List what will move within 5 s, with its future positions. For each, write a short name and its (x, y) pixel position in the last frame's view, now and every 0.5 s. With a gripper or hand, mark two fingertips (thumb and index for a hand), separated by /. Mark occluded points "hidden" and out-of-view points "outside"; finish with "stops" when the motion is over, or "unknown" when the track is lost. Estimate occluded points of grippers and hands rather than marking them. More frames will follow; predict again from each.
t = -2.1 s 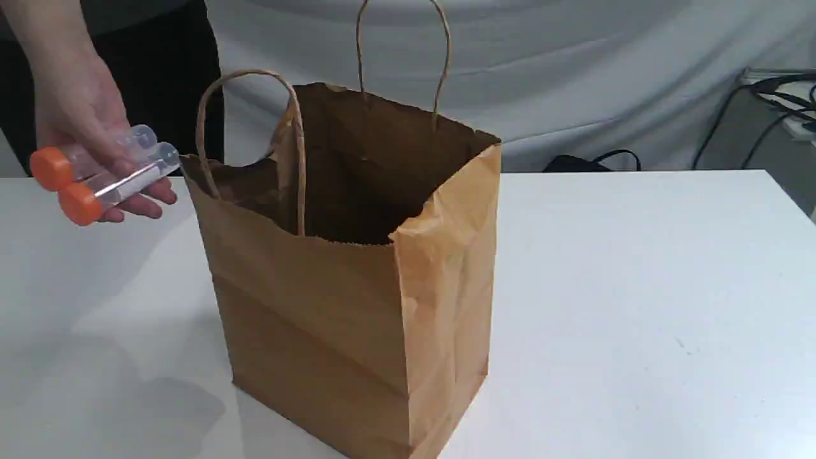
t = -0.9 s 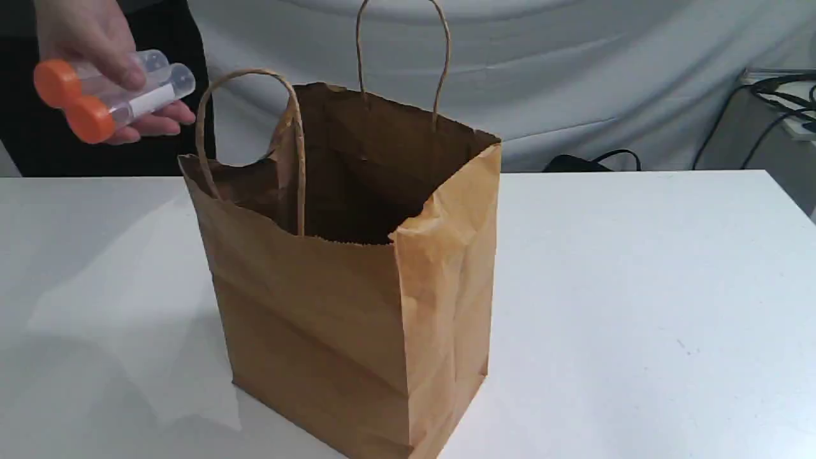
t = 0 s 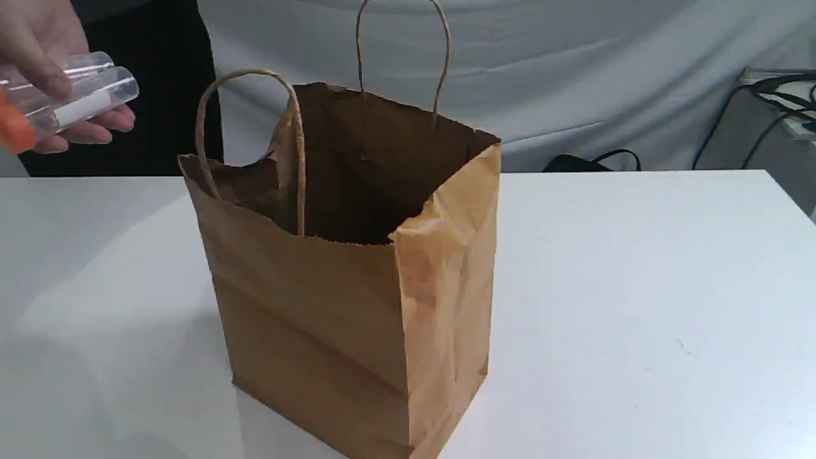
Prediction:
clear tube with orange cap: (65, 108) (44, 123) (11, 120) (5, 147) (9, 175) (84, 158) (89, 178) (59, 199) (60, 196) (81, 204) (69, 202)
clear tube with orange cap: (43, 80) (24, 95) (6, 92) hidden hidden (57, 129) (66, 149) (42, 169) (40, 166) (58, 176) (50, 173)
hand on the left: (63, 89)/(133, 121) (36, 104)/(110, 134) (4, 102)/(69, 135) (0, 130)/(44, 165) (6, 157)/(33, 196) (83, 139)/(145, 181) (89, 167)/(145, 192) (60, 190)/(115, 205) (62, 182)/(116, 206) (87, 190)/(135, 213) (75, 190)/(123, 214)
robot's left gripper: outside outside outside outside outside outside outside outside/(317, 32) (308, 19)/(327, 58) (332, 49)/(351, 85) (331, 92)/(348, 128)
robot's right gripper: outside (350, 86)/(364, 83) (227, 83)/(293, 63) (242, 126)/(266, 117) (262, 130)/(262, 130) (267, 140)/(267, 140) stops

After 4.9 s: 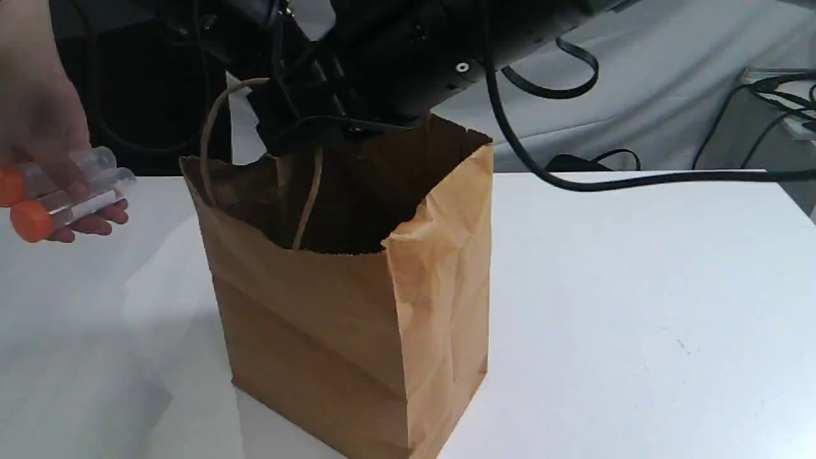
brown paper bag: (347, 264) (348, 263) (353, 259) (352, 251) (284, 281) (337, 292) (347, 279) (438, 287) (394, 290) (365, 292) (356, 293)
clear tube with orange cap: (73, 204) (60, 198) (65, 179) (91, 156) (185, 138) hidden (349, 32) hidden hidden hidden hidden
clear tube with orange cap: (52, 173) (42, 171) (43, 150) (69, 132) (168, 117) hidden (315, 28) hidden hidden hidden hidden
hand on the left: (78, 191)/(126, 215) (66, 186)/(115, 209) (69, 166)/(122, 189) (86, 139)/(145, 157) (179, 128)/(210, 130) outside (318, 60)/(386, 59) outside outside outside outside
robot's left gripper: (332, 80)/(350, 117) (339, 110)/(339, 111) (328, 102)/(328, 102) (283, 115)/(283, 115) (291, 145)/(291, 145) (250, 135)/(250, 135) (237, 122)/(237, 122) stops
robot's right gripper: (267, 143)/(267, 143) (267, 143)/(267, 143) (279, 119)/(279, 119) outside outside outside outside outside (247, 29)/(247, 29) (157, 252)/(165, 244) (214, 235)/(269, 166)

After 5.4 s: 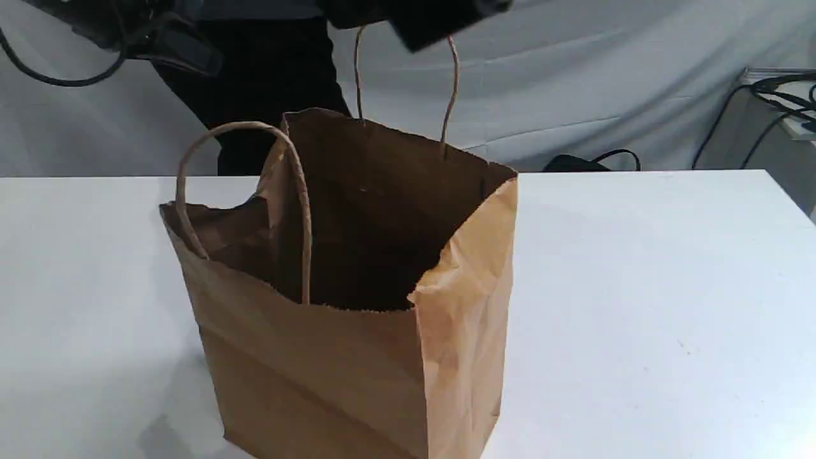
robot's left gripper: (221, 71)/(221, 71) (135, 7)/(135, 7) outside outside outside stops
robot's right gripper: (327, 7)/outside (625, 49)/(625, 49) (766, 151)/(766, 151) (759, 167)/(759, 167) (759, 167)/(759, 167) outside outside outside outside outside outside

